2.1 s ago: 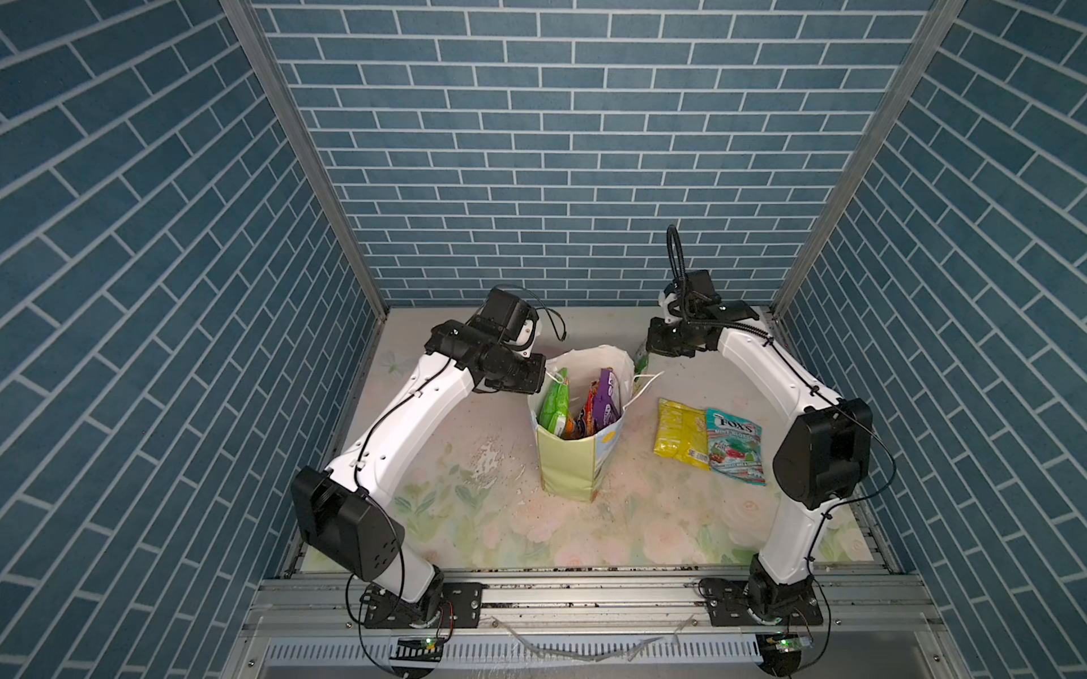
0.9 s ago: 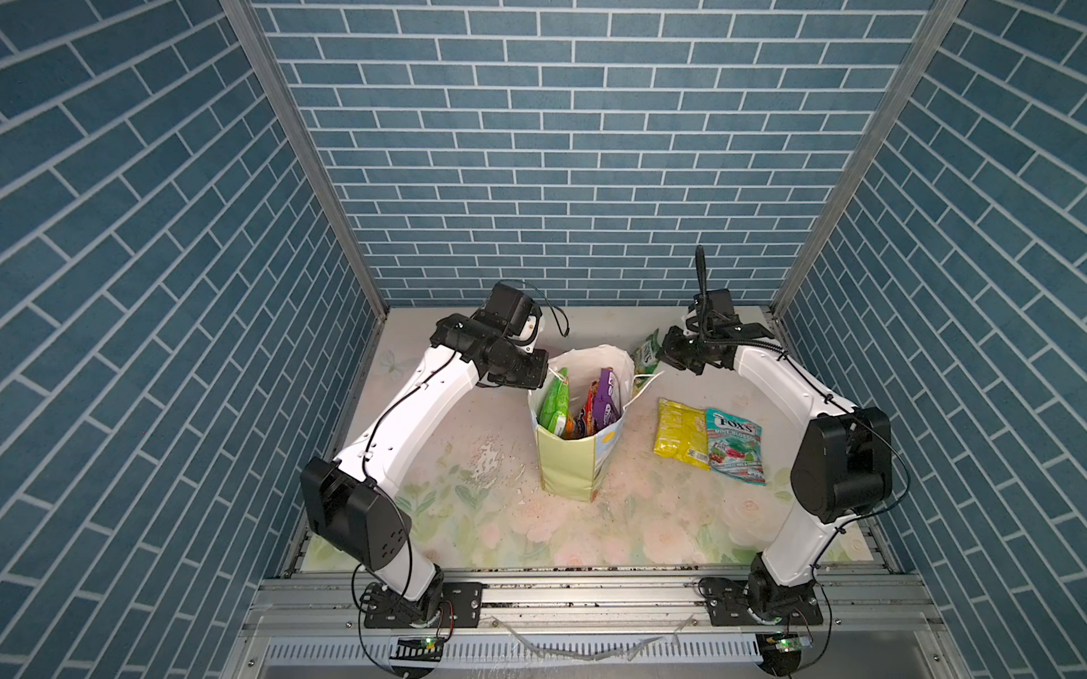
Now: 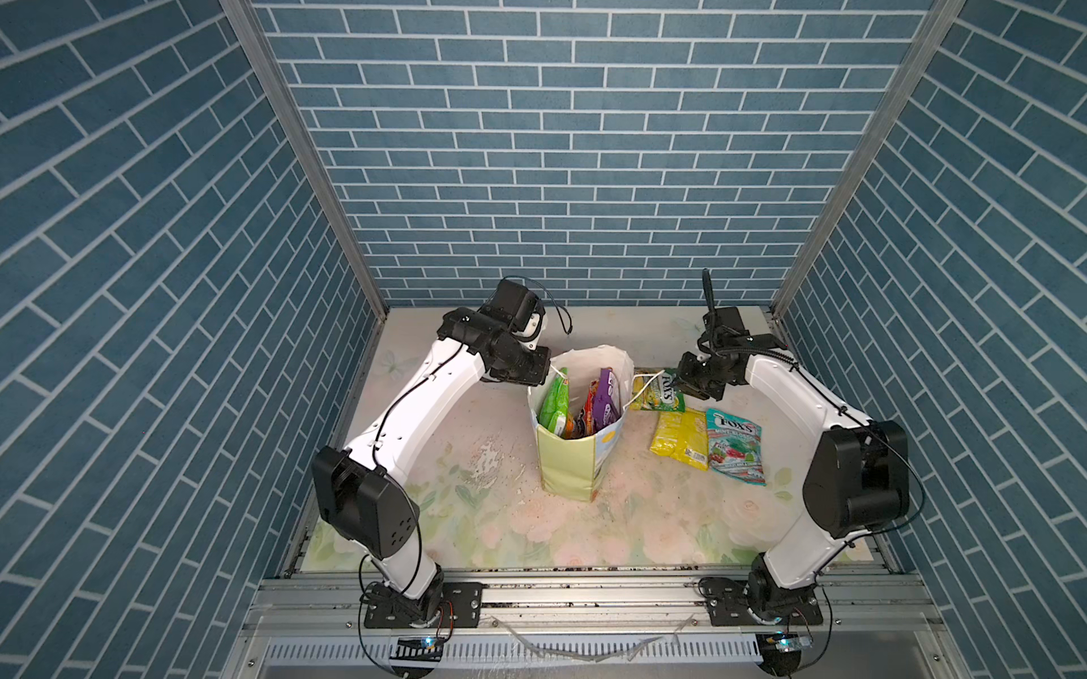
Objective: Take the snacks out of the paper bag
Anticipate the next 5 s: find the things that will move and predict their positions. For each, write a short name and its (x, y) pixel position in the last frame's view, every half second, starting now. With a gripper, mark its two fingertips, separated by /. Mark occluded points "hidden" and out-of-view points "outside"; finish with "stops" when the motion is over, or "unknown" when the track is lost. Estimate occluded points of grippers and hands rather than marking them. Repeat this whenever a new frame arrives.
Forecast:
robot's right gripper: (671, 386)/(680, 390) (633, 436)/(643, 439) (620, 433)/(629, 437) (598, 396)/(606, 400) (583, 376)/(591, 380) (655, 340)/(666, 342) (636, 304)/(649, 302) (572, 364)/(584, 361) (573, 381)/(584, 378) stops

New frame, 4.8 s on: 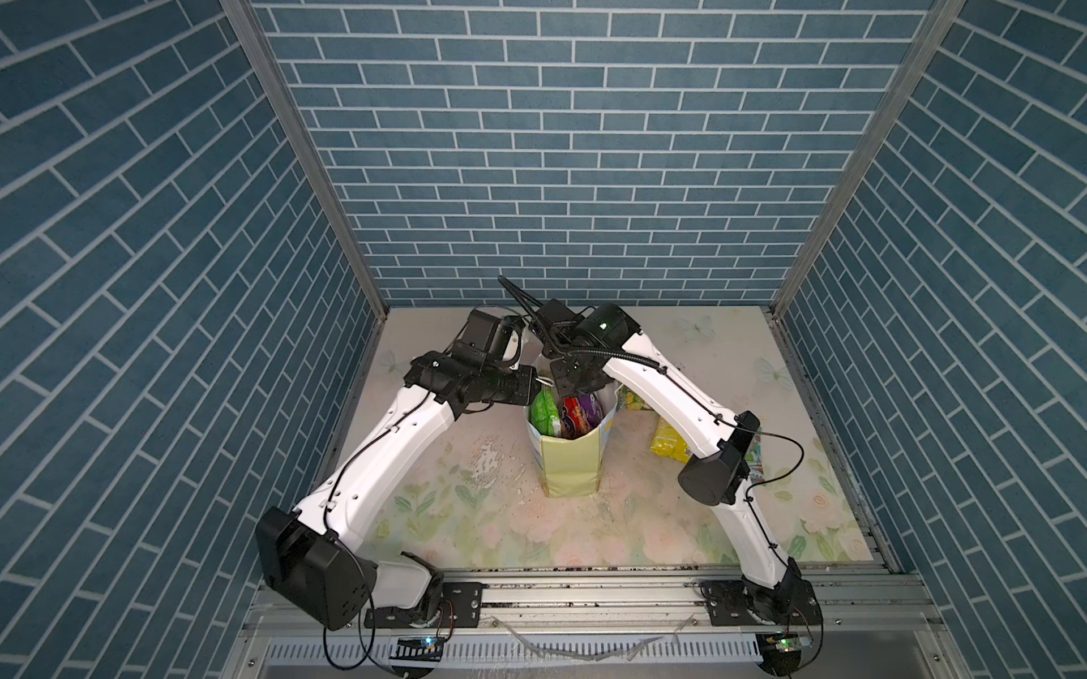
purple Fox's candy packet: (591, 406) (590, 404) (589, 404) (590, 404) (591, 404) (590, 403) (589, 397) (589, 389) (585, 373) (581, 342) (618, 312)
robot's right gripper: (574, 386)/(585, 383) (576, 377)/(587, 374) (571, 379)/(582, 376) (576, 379)/(586, 376) (583, 375)/(583, 375) (585, 371)/(585, 371) (583, 355)/(583, 355) (580, 348)/(580, 348) (579, 331)/(579, 331) (580, 312)/(581, 312) (626, 282)/(626, 282)

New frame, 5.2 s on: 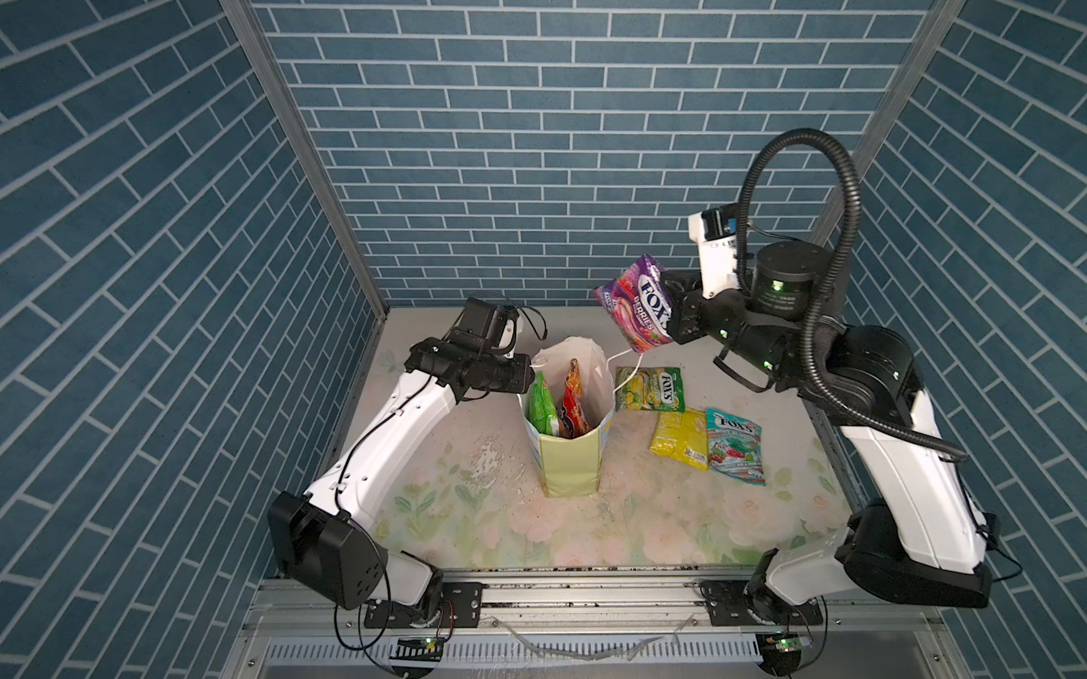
purple Fox's candy packet: (637, 304) (713, 338) (692, 420) (660, 439) (636, 452) (632, 464) stops
robot's right gripper: (662, 276)/(663, 275) (739, 311)/(739, 311) (707, 375)/(707, 375) (657, 413)/(657, 413) (632, 413)/(632, 413) (657, 444)/(657, 444) (661, 450)/(661, 450) (666, 438)/(679, 443) (687, 346)/(703, 350) (606, 328)/(621, 326) (567, 372)/(580, 370)

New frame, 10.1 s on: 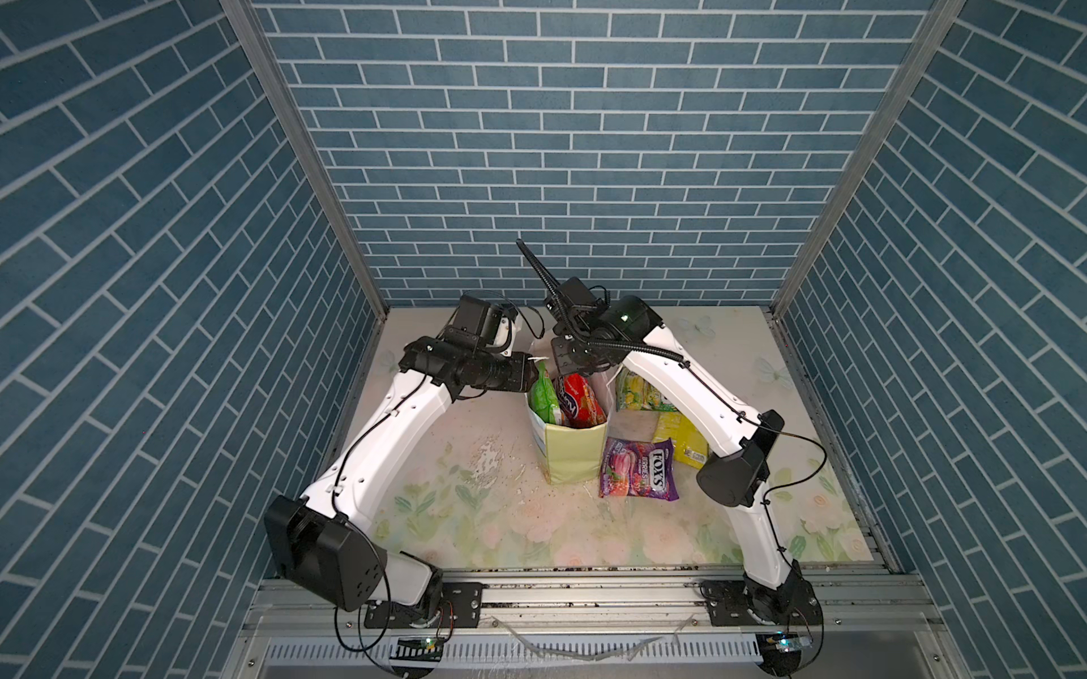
large red snack packet: (579, 399) (581, 396) (581, 396) (581, 394) (581, 390) (577, 372) (576, 360) (576, 343) (579, 332) (581, 325) (594, 312)
robot's right gripper: (572, 356)/(572, 356) (573, 353)/(573, 353) (569, 355)/(569, 355) (572, 353)/(572, 353) (571, 348)/(571, 348) (574, 325)/(574, 325) (574, 313)/(574, 313) (582, 290)/(583, 290) (583, 278)/(583, 278) (590, 270)/(590, 270) (604, 251)/(604, 251)

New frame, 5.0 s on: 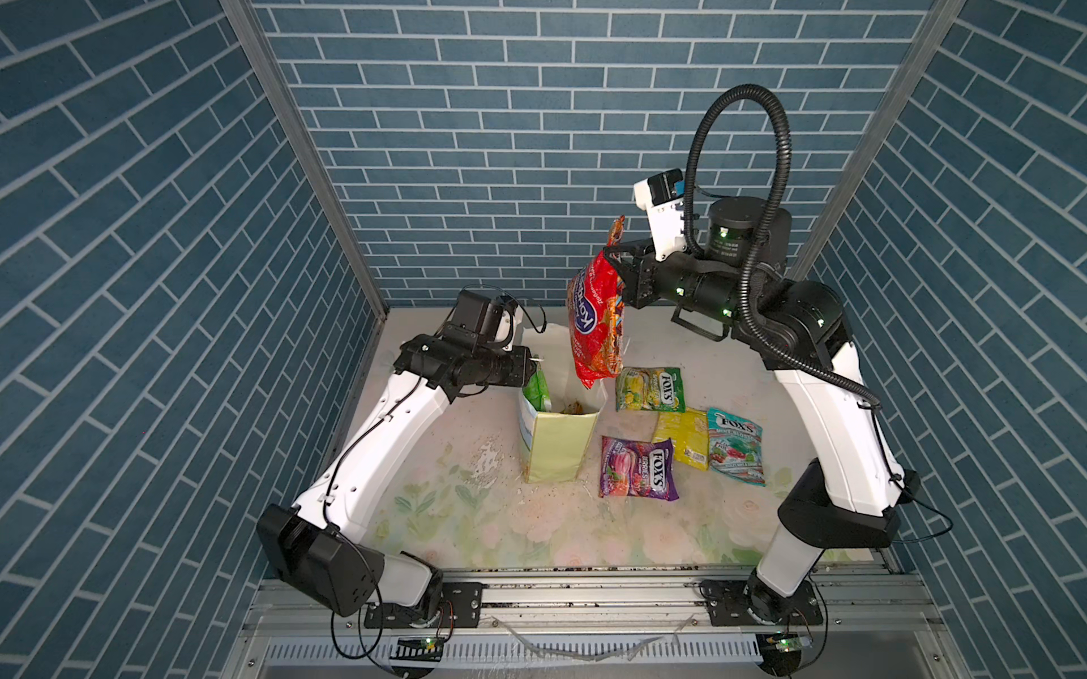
pale green paper bag: (559, 404) (554, 404) (547, 404) (541, 406) stops
large red snack packet: (594, 311) (635, 312) (695, 319) (669, 335) (642, 348) (610, 353) (588, 351) (594, 368) (596, 371) (605, 375) (618, 379)
bright green snack packet: (537, 390) (531, 388) (525, 386) (519, 387) (515, 389) stops
robot's left gripper: (520, 367)/(536, 368) (512, 367)/(525, 368) (496, 367)/(509, 368) (485, 370)/(497, 370) (480, 371)/(492, 371) (482, 373)/(494, 372) stops
robot's right gripper: (604, 251)/(604, 251) (659, 244)/(660, 244) (713, 251)/(713, 251) (684, 286)/(684, 286) (645, 296)/(645, 296) (608, 305)/(608, 305) (589, 307)/(589, 307) (615, 332)/(616, 332) (619, 335)/(620, 335) (626, 349)/(632, 351) (644, 353)/(655, 356)

